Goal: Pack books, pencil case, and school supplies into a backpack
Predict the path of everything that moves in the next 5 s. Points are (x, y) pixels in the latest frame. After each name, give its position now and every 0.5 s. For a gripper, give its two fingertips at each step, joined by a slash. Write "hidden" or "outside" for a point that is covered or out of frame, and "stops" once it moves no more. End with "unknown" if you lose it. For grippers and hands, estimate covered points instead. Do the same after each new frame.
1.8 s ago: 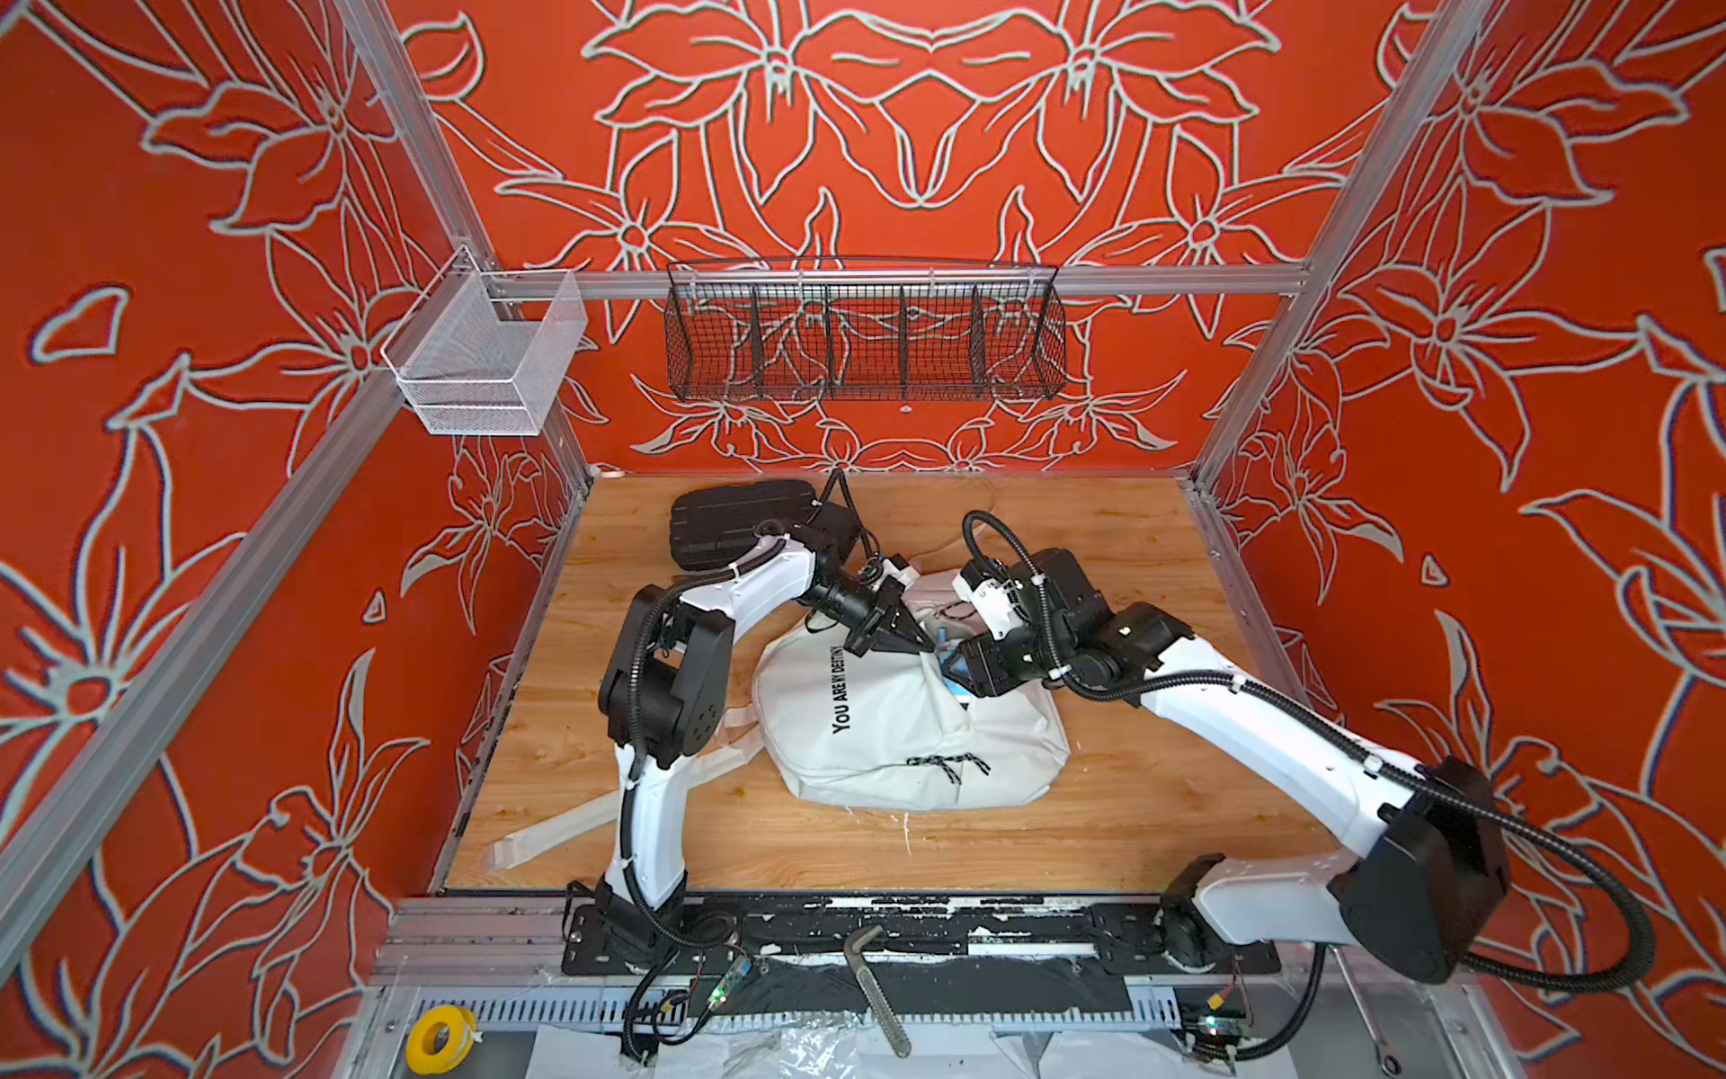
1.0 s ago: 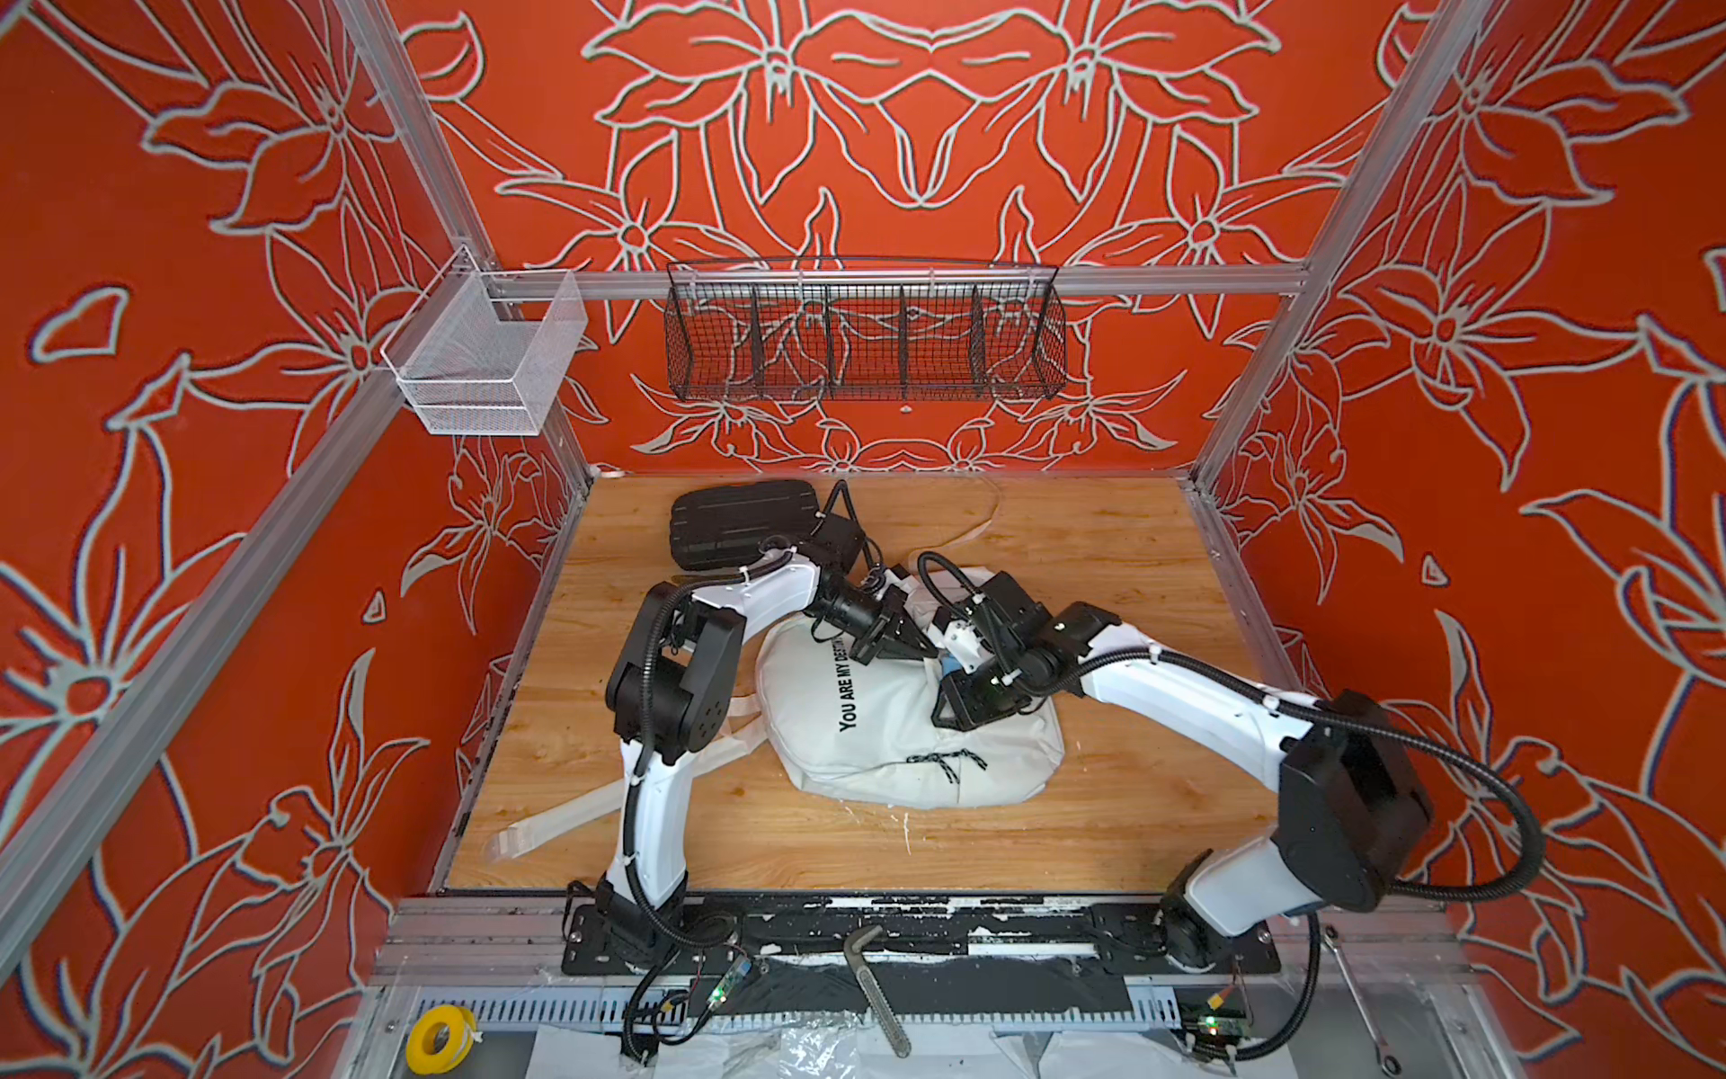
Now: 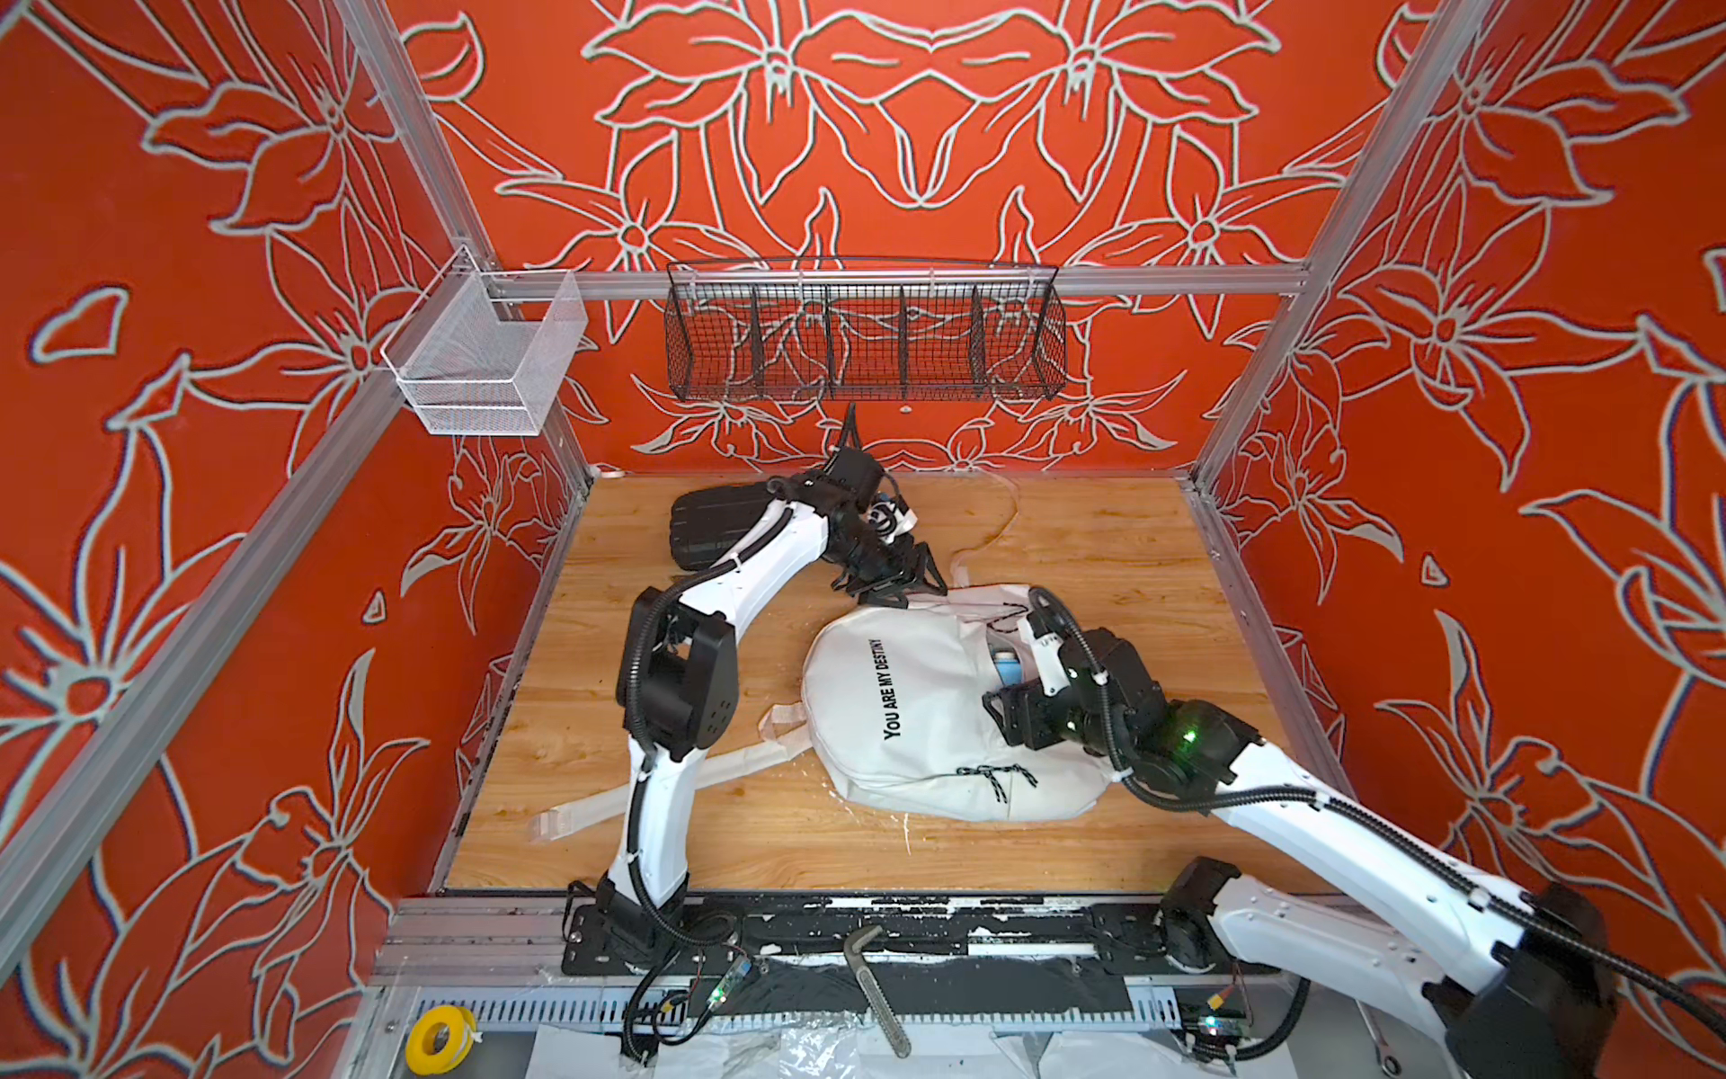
white backpack: (952, 707) (955, 711) (958, 715) (959, 722) (955, 734) (944, 734) (930, 731) (914, 688) (906, 672) stops
light blue pencil case: (1006, 666) (1003, 675) (1000, 683) (997, 694) (995, 709) (984, 709) (976, 707) (963, 666) (957, 650) stops
left gripper: (906, 604)/(947, 591) (921, 616)/(951, 604) (935, 627)/(955, 618) (939, 629)/(960, 618) (928, 615)/(966, 599) (955, 626)/(966, 626) (917, 620)/(925, 618) (871, 580)/(879, 575) (850, 564)/(858, 558) stops
right gripper: (982, 701)/(1001, 726) (981, 675)/(996, 693) (980, 649)/(992, 661) (980, 636)/(990, 644) (982, 642)/(992, 647) (966, 634)/(976, 639) (960, 634)/(971, 639) (949, 623)/(960, 631) (947, 612)/(957, 620) (940, 618)/(951, 625) (934, 623)/(945, 629)

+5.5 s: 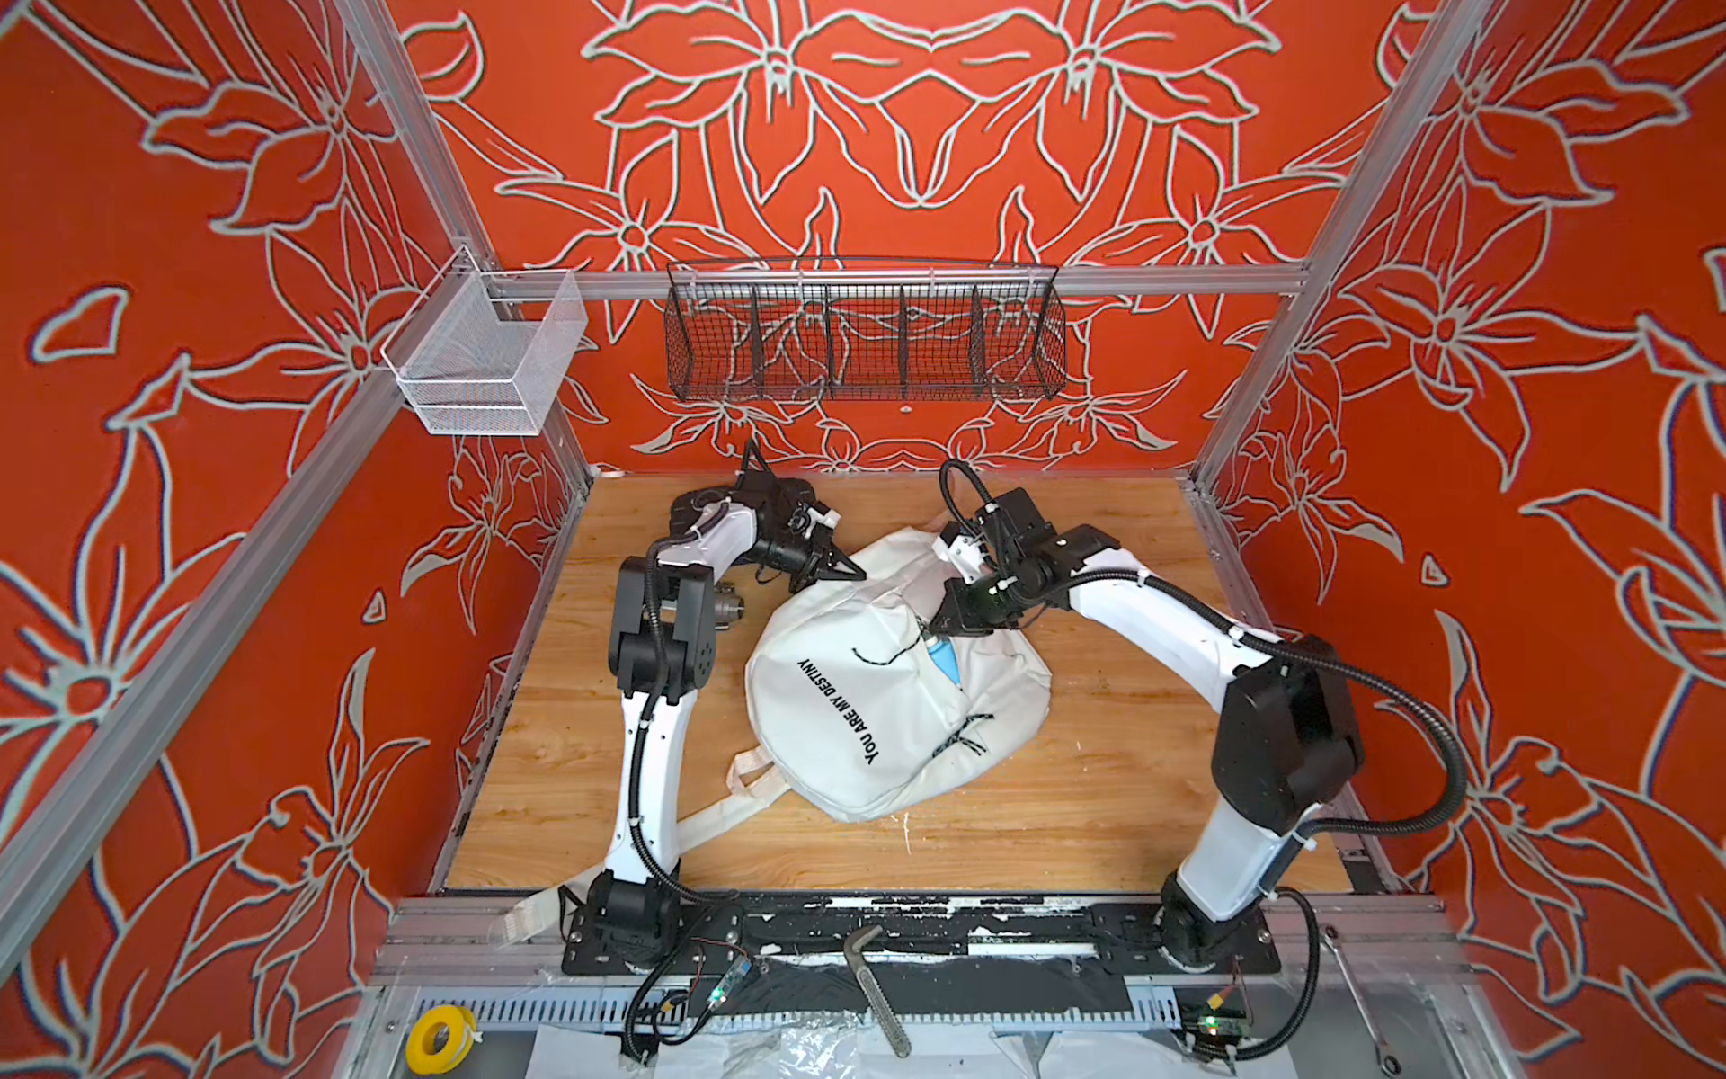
white backpack: (895, 677) (882, 673) (866, 664) (860, 661) (889, 687) (928, 723) stops
light blue pencil case: (944, 658) (937, 656) (932, 651) (930, 649) (949, 667) (973, 695) (970, 699) (967, 704) (963, 702) stops
left gripper: (858, 580)/(866, 575) (835, 575)/(843, 568) (817, 567)/(825, 561) (812, 564)/(820, 558) (786, 555)/(798, 544) (806, 569)/(834, 551) (906, 626)/(943, 604) (890, 649)/(940, 616) (898, 659)/(938, 635) (915, 667)/(938, 656) (920, 665)/(932, 661)
right gripper: (928, 629)/(938, 634) (928, 633)/(938, 638) (928, 642)/(938, 649) (929, 643)/(940, 651) (937, 639)/(947, 646) (946, 640)/(955, 646) (944, 644)/(955, 649) (944, 649)/(955, 654) (944, 658)/(955, 664) (944, 668)/(955, 676) (944, 674)/(955, 682)

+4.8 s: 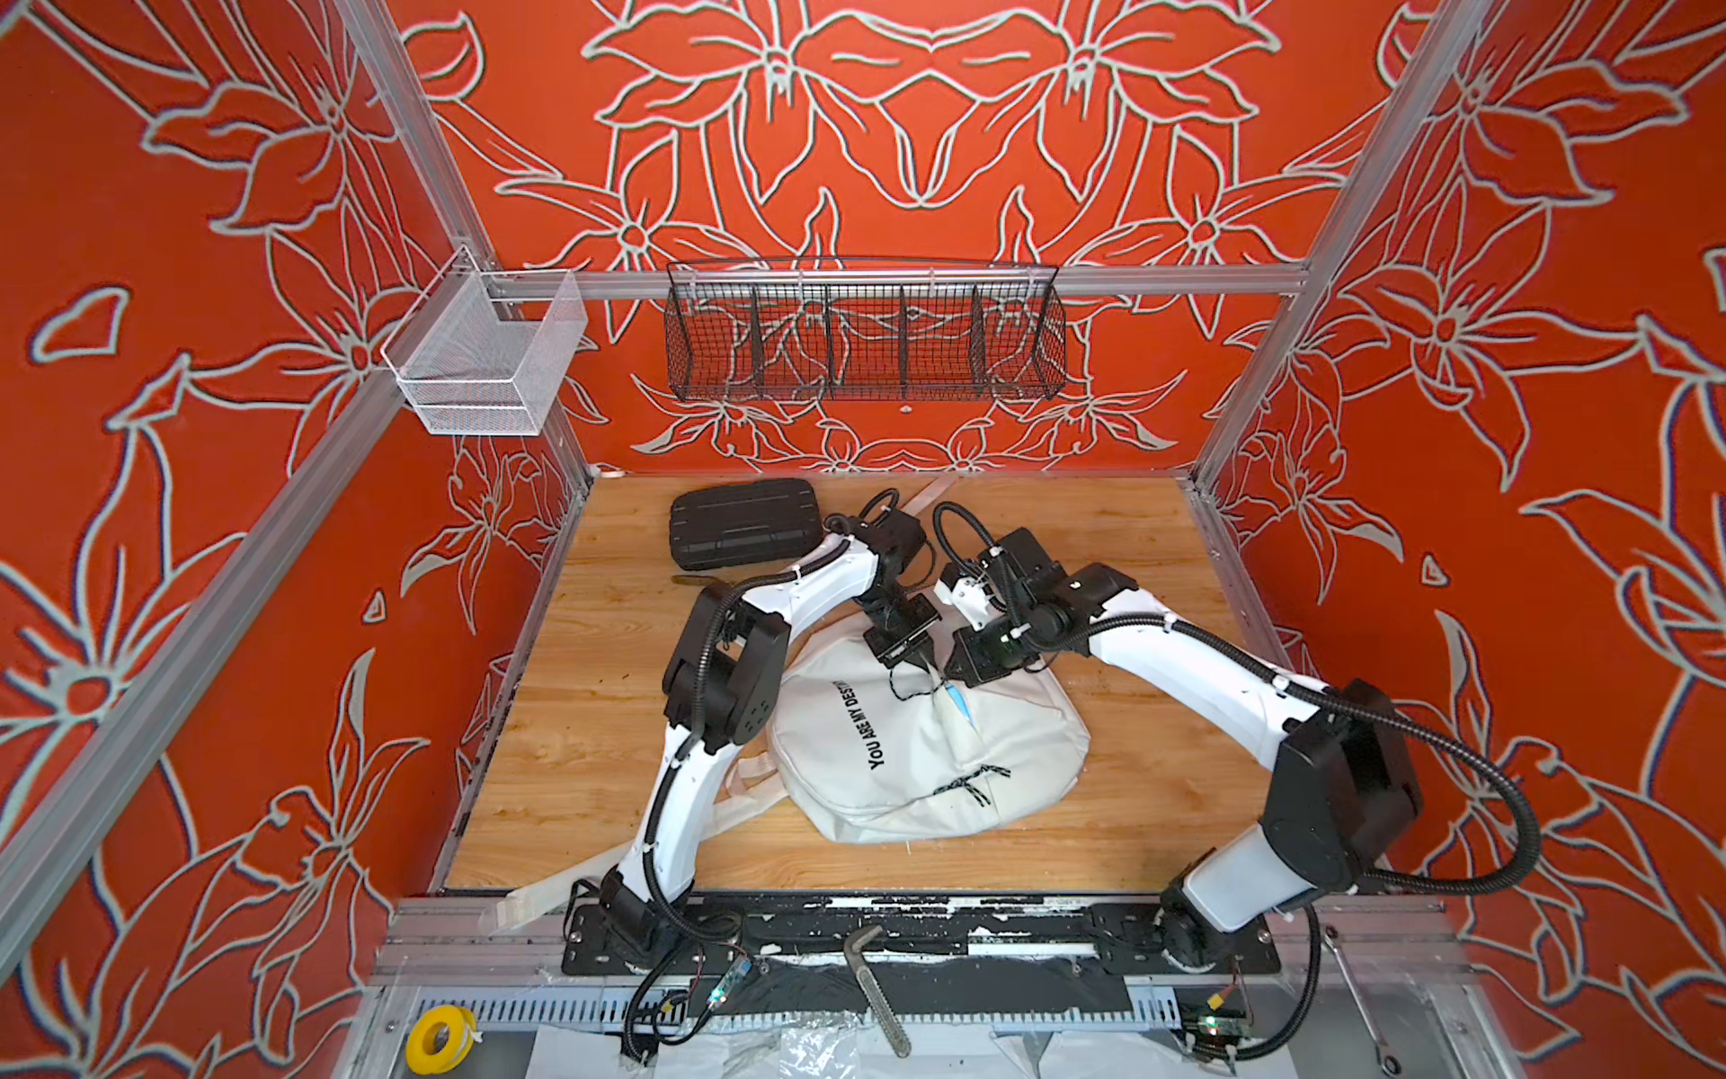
white backpack: (922, 723) (912, 715) (898, 688) (893, 680) (899, 670) stops
light blue pencil case: (957, 699) (952, 691) (933, 669) (933, 658) hidden hidden (949, 653) hidden hidden hidden hidden
left gripper: (925, 672)/(938, 669) (912, 655)/(922, 650) (890, 639)/(901, 634) (890, 629)/(901, 623) (902, 622)/(912, 617) stops
right gripper: (944, 674)/(955, 682) (944, 674)/(955, 682) (936, 680)/(947, 688) (941, 658)/(957, 685) (925, 645)/(940, 673) (926, 634)/(940, 664) (945, 634)/(964, 663) (928, 635)/(947, 662) (932, 650)/(948, 675) stops

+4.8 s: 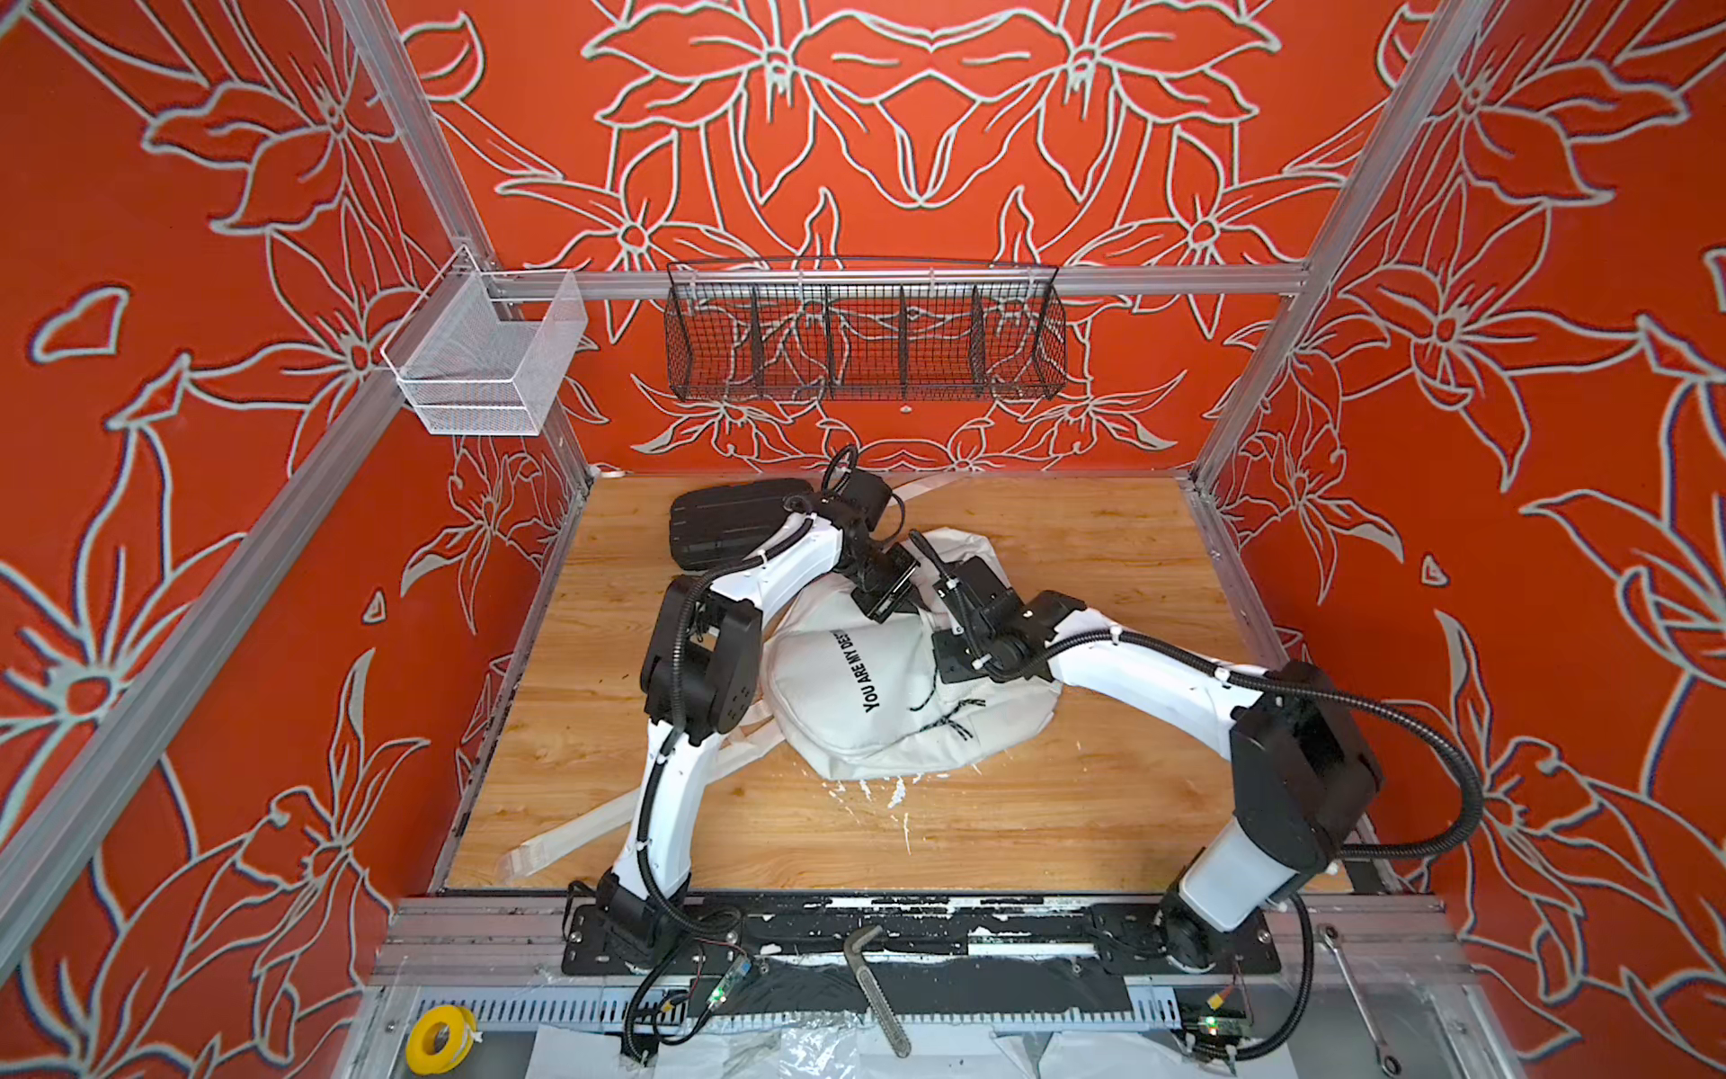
white backpack: (906, 658) (902, 663) (898, 669) (893, 682) (882, 690) stops
left gripper: (912, 612)/(922, 607) (905, 613)/(916, 608) (899, 614)/(910, 609) (891, 626)/(902, 620) (878, 637)/(889, 631) stops
right gripper: (933, 650)/(944, 677) (933, 646)/(945, 676) (933, 642)/(946, 675) (929, 638)/(942, 664) (925, 655)/(938, 666) (914, 667)/(928, 684) (891, 649)/(909, 673) (888, 657)/(909, 682) (893, 650)/(912, 674) stops

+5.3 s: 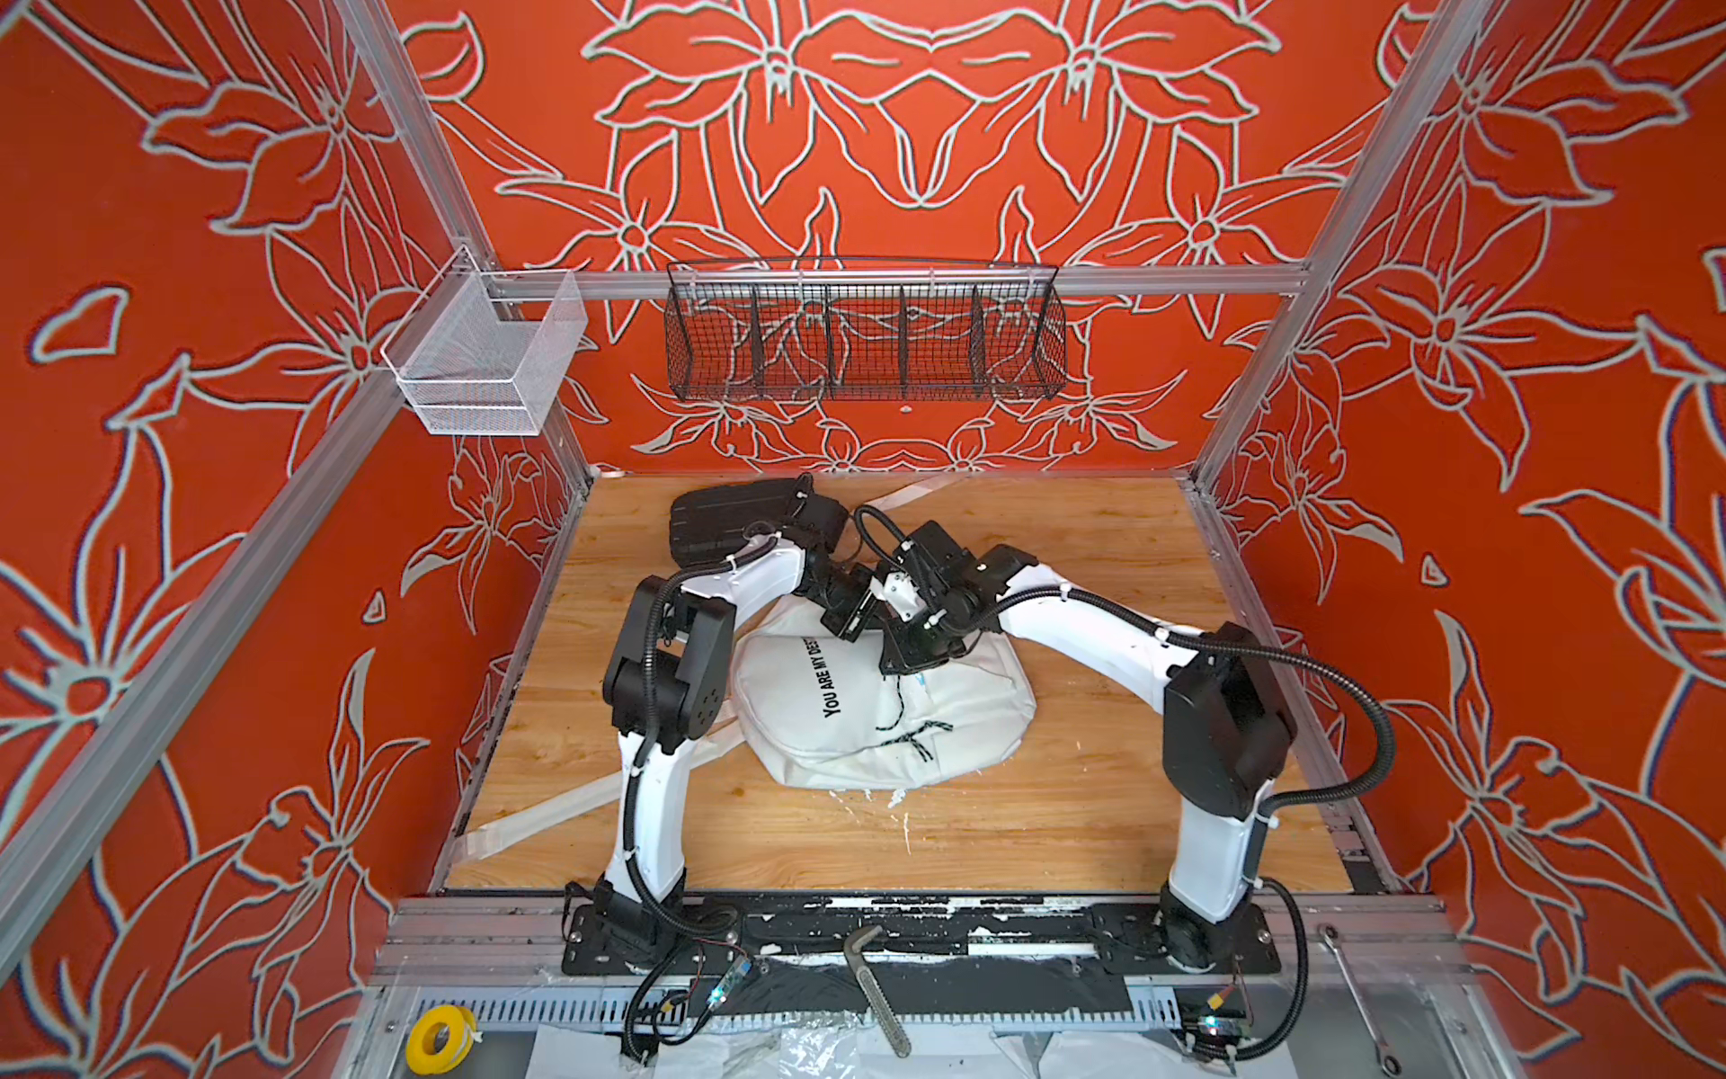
white backpack: (879, 680) (885, 674) (887, 673) (887, 671) (887, 669) (887, 666) (887, 664) (886, 667) (876, 669) (843, 621) (820, 587)
left gripper: (879, 629)/(890, 623) (882, 626)/(893, 620) (885, 625)/(895, 619) (884, 622)/(895, 617) (883, 620)/(894, 615) (882, 618)/(893, 612) (882, 612)/(893, 607) (881, 615)/(892, 609) (874, 612)/(885, 607) (833, 571)/(843, 564) (806, 542)/(816, 534)
right gripper: (879, 666)/(893, 674) (887, 669)/(901, 677) (890, 680)/(903, 688) (890, 676)/(903, 685) (891, 668)/(903, 677) (893, 659)/(903, 669) (930, 661)/(941, 672) (939, 678)/(950, 688) (947, 682)/(957, 693) (978, 737)/(990, 744) (999, 766)/(1013, 773)

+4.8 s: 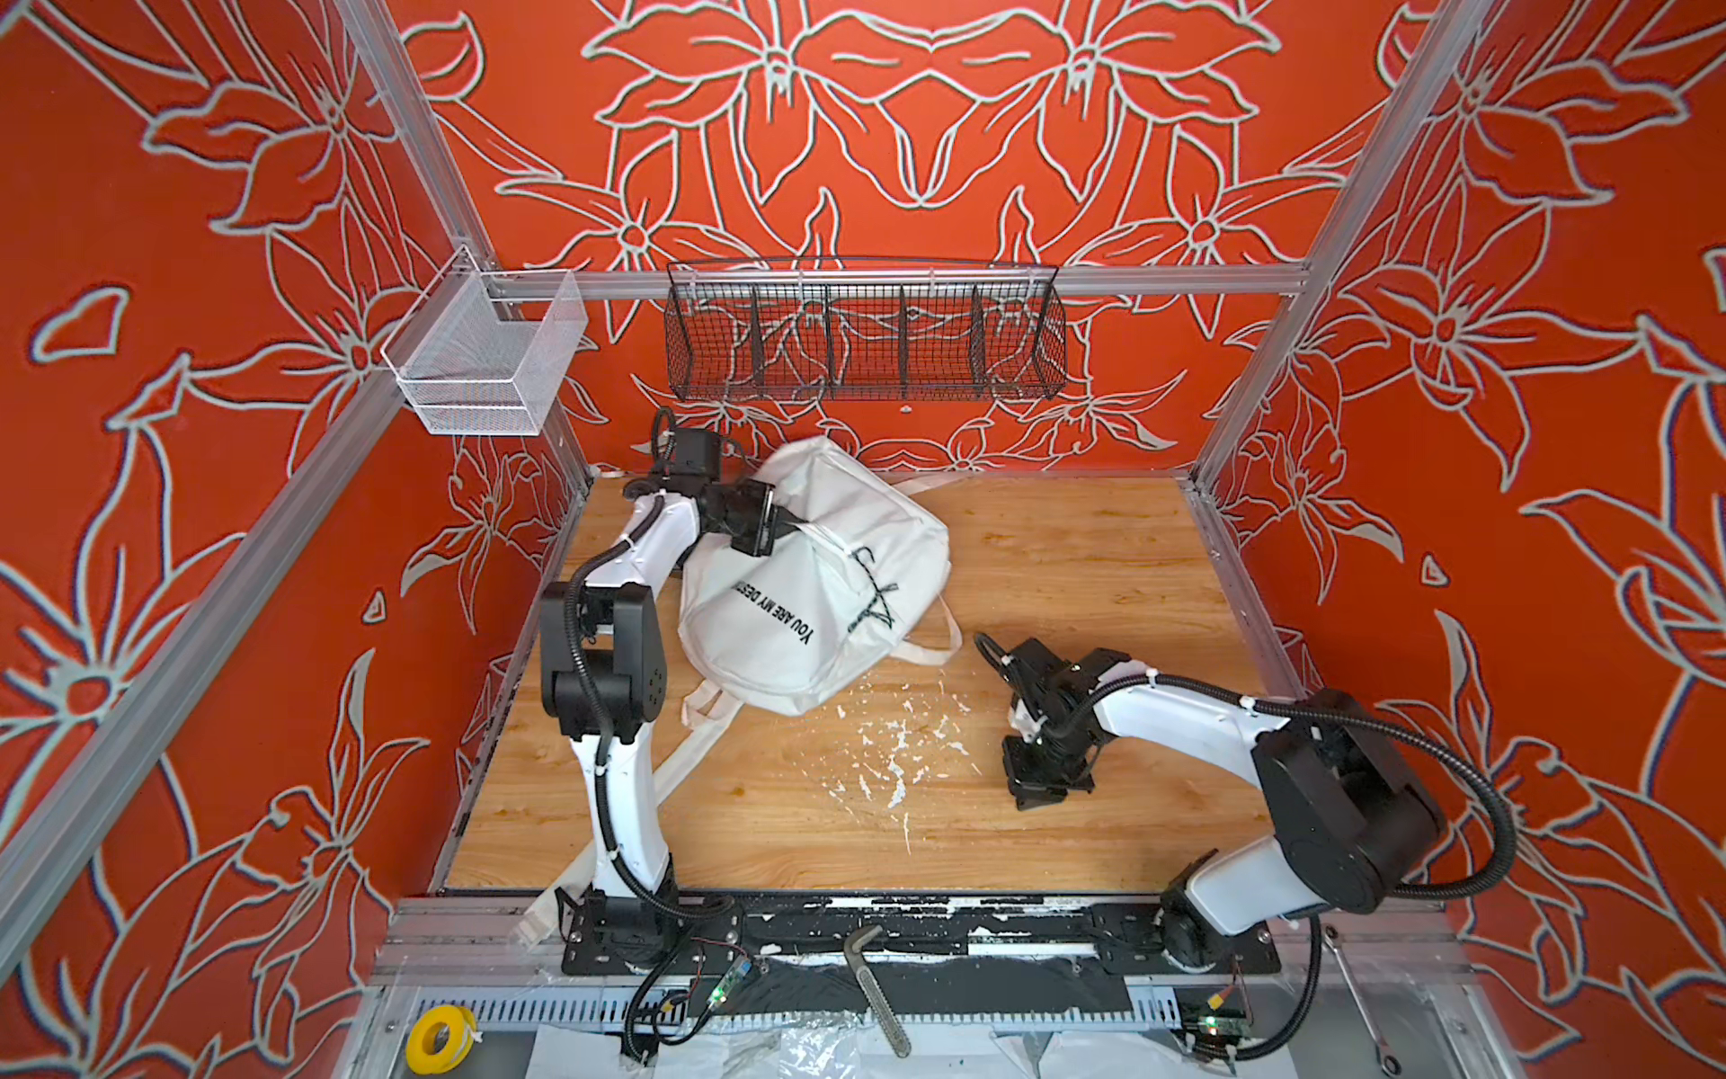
white backpack: (812, 575) (836, 611) (858, 626) (860, 625) (860, 623) (858, 623) (850, 625) (847, 626) stops
left gripper: (793, 531)/(804, 523) (831, 564)/(842, 556) (860, 577)/(871, 569) (863, 576)/(874, 569) (863, 575)/(874, 569) (860, 575)/(871, 569) (850, 575)/(861, 569) stops
right gripper: (1017, 804)/(1030, 807) (962, 691)/(978, 707) (914, 634)/(933, 658) (913, 633)/(934, 657) (919, 643)/(940, 668) (922, 647)/(941, 672) (918, 649)/(937, 674) (921, 655)/(939, 680) (922, 660)/(941, 685) stops

